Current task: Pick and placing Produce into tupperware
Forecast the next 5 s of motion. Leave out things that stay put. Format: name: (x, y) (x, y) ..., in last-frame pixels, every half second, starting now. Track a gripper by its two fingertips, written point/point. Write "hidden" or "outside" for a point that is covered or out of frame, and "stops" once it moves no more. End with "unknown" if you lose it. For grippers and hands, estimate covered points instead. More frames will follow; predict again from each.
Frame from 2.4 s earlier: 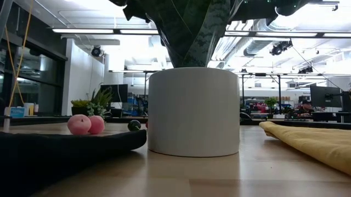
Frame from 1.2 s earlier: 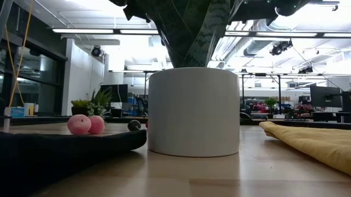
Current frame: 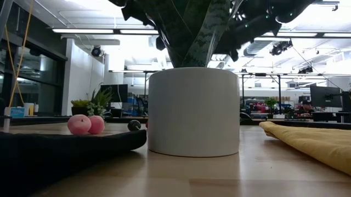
robot's left gripper: (187, 37)/(189, 26) (188, 34)/(190, 24) (186, 24)/(187, 14) (170, 4)/outside outside outside outside (150, 1)/outside stops
robot's right gripper: (206, 53)/(206, 53) (204, 77)/(204, 77) (206, 77)/(206, 77) (207, 79)/(207, 79) (206, 83)/(206, 83) (206, 92)/(206, 92) (208, 102)/(208, 102) (208, 103)/(208, 103) (207, 102)/(208, 103) (204, 93)/(205, 94) (206, 60)/(207, 61)

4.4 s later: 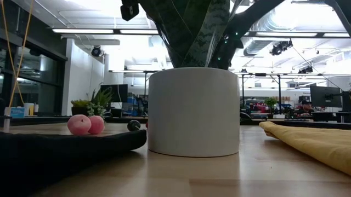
robot's left gripper: (149, 1)/outside (149, 1)/outside (149, 3)/outside (147, 7)/(147, 0) (142, 11)/(143, 4) (142, 11)/(142, 5) (140, 13)/(140, 6) (139, 13)/(139, 7) (136, 15)/(136, 8) stops
robot's right gripper: (205, 99)/(206, 99) (205, 66)/(205, 68) (225, 31)/(225, 36) (245, 15)/(239, 30) (251, 44)/(241, 56) (237, 57)/(227, 68) (235, 70)/(227, 81) (234, 84)/(223, 97) (228, 98)/(221, 108) (231, 100)/(225, 111) (233, 115)/(227, 123)

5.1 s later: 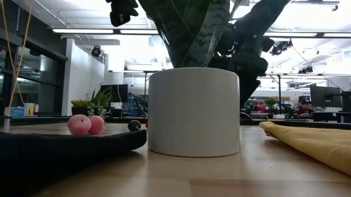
green pepper: hidden hidden hidden hidden hidden hidden (226, 66) (223, 50) hidden hidden hidden
robot's left gripper: (136, 15)/(136, 8) (134, 16)/(134, 9) (134, 16)/(134, 10) (134, 16)/(134, 10) (134, 16)/(134, 10) (135, 16)/(134, 10) (137, 15)/(137, 9) (138, 18)/(138, 13) (141, 19)/(142, 14) (140, 24)/(142, 20) (141, 25)/(142, 20)
robot's right gripper: (231, 116)/(225, 124) (229, 122)/(223, 129) (229, 123)/(224, 131) (229, 125)/(225, 130) (230, 122)/(227, 129) (233, 95)/(229, 105) (226, 63)/(225, 74) (213, 35)/(215, 47) (207, 36)/(210, 46) (208, 39)/(212, 47) (206, 46)/(210, 53)

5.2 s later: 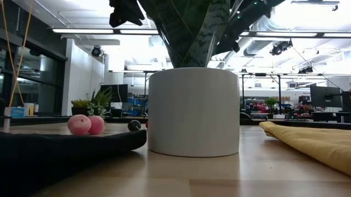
robot's right gripper: (205, 49)/(210, 55) (203, 59)/(209, 64) (201, 76)/(209, 80) (204, 88)/(211, 91) (204, 88)/(211, 91) (206, 94)/(213, 97) (209, 100)/(215, 102) stops

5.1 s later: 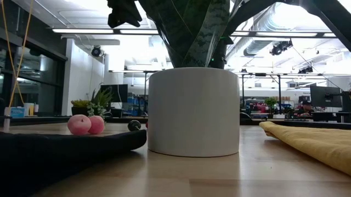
robot's left gripper: (138, 26)/(140, 22) (138, 26)/(140, 22) (138, 26)/(140, 22) (139, 24)/(140, 19) (139, 24)/(140, 19) (141, 23)/(142, 18) outside outside outside outside outside
robot's right gripper: (210, 101)/(213, 102) (211, 101)/(212, 101) (209, 83)/(209, 83) (201, 48)/(201, 48) (208, 18)/(208, 18) outside outside outside outside outside outside

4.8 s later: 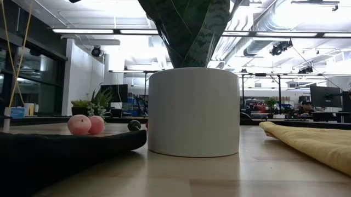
robot's left gripper: outside outside outside (92, 34)/(92, 34) (96, 49)/(96, 49) (88, 66)/(85, 60) (87, 61)/(87, 55) (82, 61)/(85, 56) (98, 57)/(100, 55) (98, 64)/(100, 64) (99, 70)/(101, 68)
robot's right gripper: outside outside (238, 8)/(238, 8) (253, 34)/(253, 34) (250, 37)/(250, 37) (250, 36)/(250, 36) (250, 36)/(250, 36) (250, 36)/(250, 36) (250, 36)/(250, 36) (251, 35)/(251, 35) (252, 33)/(252, 33)

